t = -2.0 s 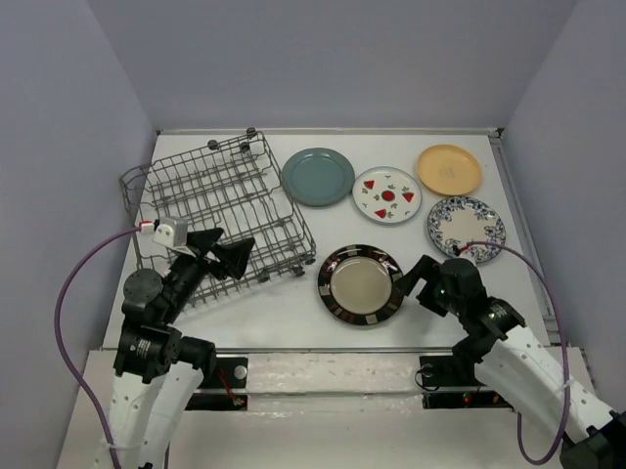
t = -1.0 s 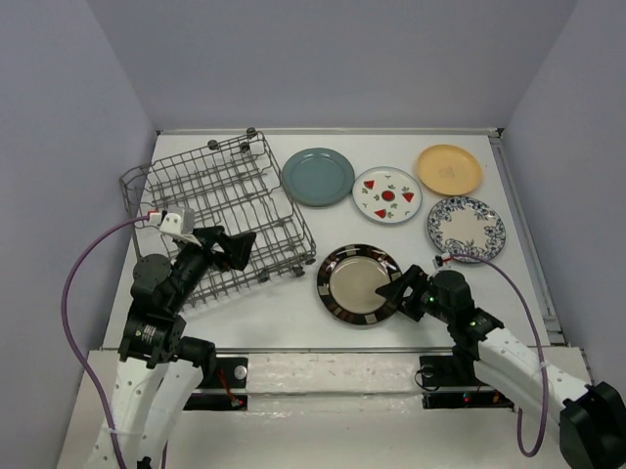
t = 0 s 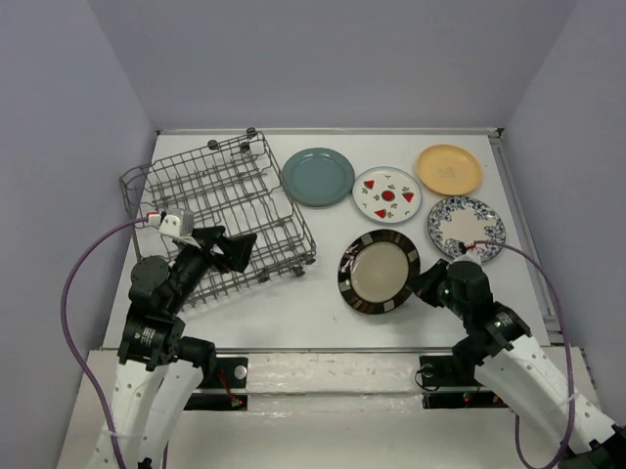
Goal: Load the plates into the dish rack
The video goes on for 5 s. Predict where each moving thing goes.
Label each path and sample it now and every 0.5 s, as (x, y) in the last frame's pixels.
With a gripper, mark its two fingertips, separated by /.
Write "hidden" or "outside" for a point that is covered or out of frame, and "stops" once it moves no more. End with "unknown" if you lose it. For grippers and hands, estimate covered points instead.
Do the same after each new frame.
dark-rimmed beige plate: (379, 271) (388, 215) (321, 178) (224, 200) (207, 199) (201, 201) (194, 203) (184, 202) (186, 205) stops
robot's left gripper: (225, 226)/(255, 233) (210, 225)/(242, 229) (167, 231)/(200, 222) (96, 258)/(119, 234) (99, 263)/(122, 236) (99, 264)/(121, 236) (100, 262)/(123, 235) (108, 256)/(133, 229) (125, 230)/(152, 202) (118, 203)/(139, 176) (158, 204)/(177, 180)
robot's right gripper: (408, 279)/(408, 279) (419, 223)/(420, 223) (354, 180)/(355, 180) (254, 189)/(255, 189) (228, 193)/(229, 193) (220, 194)/(221, 194) (216, 197)/(216, 197) (203, 206)/(204, 206) (206, 212)/(206, 211) stops

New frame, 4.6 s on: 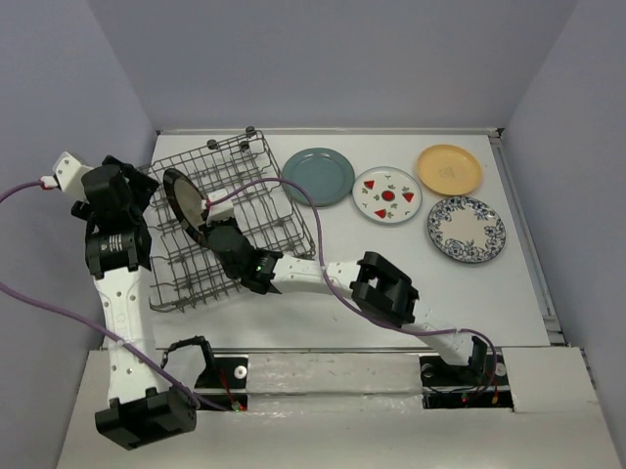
dark-rimmed beige plate: (189, 208) (187, 208) (185, 207) (183, 207) (185, 207) (187, 207) (185, 208) (178, 212) (173, 214) stops
robot's left gripper: (121, 204)/(141, 177) (162, 206)/(180, 182) (168, 202)/(186, 179) (174, 193)/(181, 184) (177, 197)/(178, 196) (176, 194)/(176, 194) (174, 185)/(175, 185) (160, 192)/(161, 192) (164, 194)/(164, 194) (163, 191)/(164, 191) (156, 193)/(167, 188)
robot's right gripper: (207, 214)/(208, 214) (207, 215)/(207, 215) (206, 217)/(206, 217) (205, 219)/(205, 219) (200, 232)/(209, 226) (209, 227)/(238, 207) (257, 256)/(285, 239) (298, 270)/(325, 256) stops

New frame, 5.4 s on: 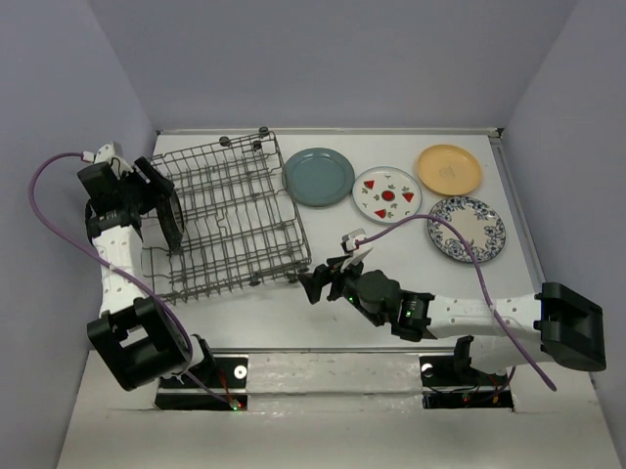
blue floral plate: (467, 230) (467, 230) (467, 230) (467, 230) (467, 230) (467, 230) (460, 218) (481, 232) (405, 222) (319, 213) (251, 204)
robot's left gripper: (151, 196)/(172, 183) (123, 183)/(152, 163) (121, 178)/(151, 158) (222, 218)/(248, 231) (248, 255)/(267, 280) (251, 256)/(270, 279) (253, 256)/(273, 277) (255, 256)/(274, 276) (266, 249)/(286, 258) (256, 238)/(281, 237) (184, 232)/(216, 223)
robot's right gripper: (299, 272)/(326, 258) (299, 272)/(326, 258) (301, 266)/(327, 254) (387, 205)/(400, 209) (491, 228)/(501, 248) (486, 240)/(494, 258) (486, 242)/(486, 242) (503, 248)/(504, 249) (446, 194)/(447, 194) (355, 200)/(355, 200) (277, 183)/(278, 183)

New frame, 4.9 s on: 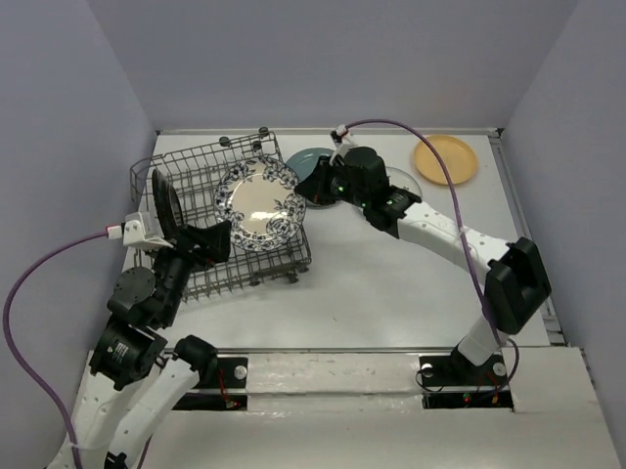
blue floral plate: (260, 203) (226, 207) (243, 221) (270, 197) (284, 198) (282, 199) (257, 195) (218, 200) (198, 203) stops
robot's left gripper: (198, 227)/(229, 220) (171, 236)/(206, 226) (191, 234)/(224, 226) (213, 223)/(245, 215) (230, 222)/(257, 214) (254, 215)/(262, 212) (242, 205)/(244, 204) (184, 203)/(188, 202) (176, 201)/(180, 200) (176, 202)/(180, 201) (181, 204)/(185, 203)
robot's right gripper: (296, 187)/(296, 187) (251, 185)/(252, 185) (268, 196)/(269, 196) (310, 173)/(310, 173) (319, 189)/(319, 189) (315, 185)/(315, 185) (304, 190)/(314, 193) (329, 196)/(349, 195) (347, 217)/(370, 217) (350, 221)/(374, 221) (351, 220)/(375, 221)

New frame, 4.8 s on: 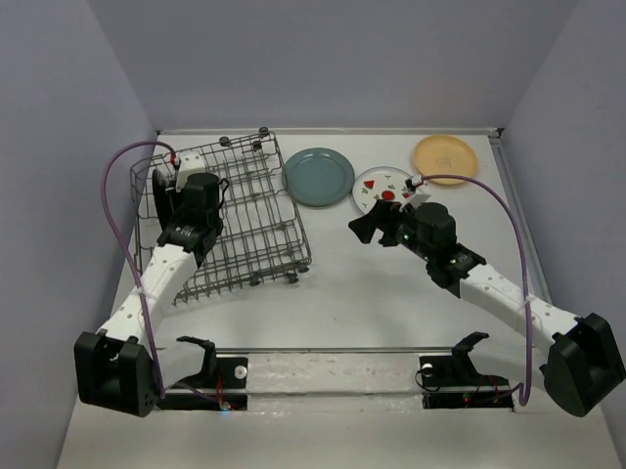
white watermelon-pattern plate: (387, 195) (387, 195) (387, 195) (387, 195) (387, 195) (388, 198) (389, 205) (390, 212) (389, 212) (356, 209) (317, 208)
robot's left gripper: (177, 204)/(181, 203) (186, 207)/(190, 207) (176, 212)/(202, 207) (171, 197)/(206, 186) (189, 179)/(227, 174) (205, 208)/(240, 210) (205, 209)/(240, 213) (203, 208)/(238, 211) (229, 204)/(259, 210) (250, 210)/(275, 212) (268, 214)/(288, 213)
robot's right gripper: (351, 221)/(375, 221) (352, 220)/(376, 220) (354, 218)/(378, 218) (359, 216)/(385, 217) (381, 212)/(404, 219) (412, 205)/(428, 216) (408, 207)/(412, 211) (417, 220)/(417, 221) (421, 224)/(422, 224) (381, 215)/(381, 215) (353, 205)/(353, 205)

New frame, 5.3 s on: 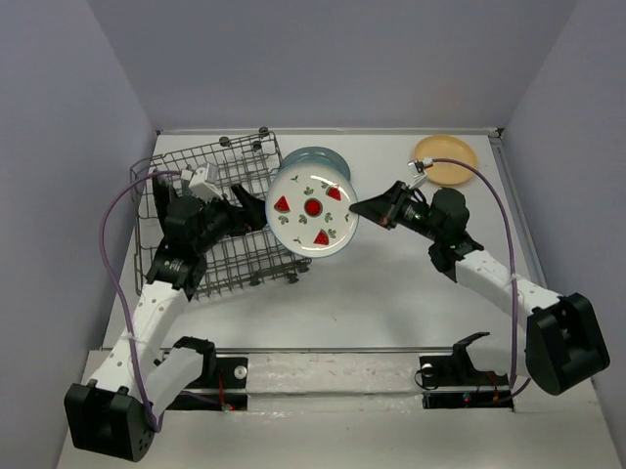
white watermelon-pattern plate: (312, 209) (311, 209) (312, 209) (311, 211) (288, 199) (239, 187) (218, 193) (216, 201) stops
robot's left gripper: (252, 209)/(275, 204) (237, 195)/(258, 185) (253, 201)/(269, 194) (286, 212)/(294, 210) (270, 202)/(272, 202) (214, 180)/(218, 179) (203, 197)/(207, 196) (202, 200)/(206, 200) (206, 202)/(210, 202) (196, 201)/(223, 197) (191, 188)/(225, 180)
robot's right gripper: (350, 205)/(351, 205) (348, 206)/(348, 206) (349, 205)/(349, 206) (347, 209)/(347, 209) (347, 205)/(352, 208) (353, 213)/(362, 214) (353, 214)/(363, 215) (353, 214)/(363, 215) (353, 216)/(363, 217) (353, 217)/(364, 219) (354, 220)/(367, 223)

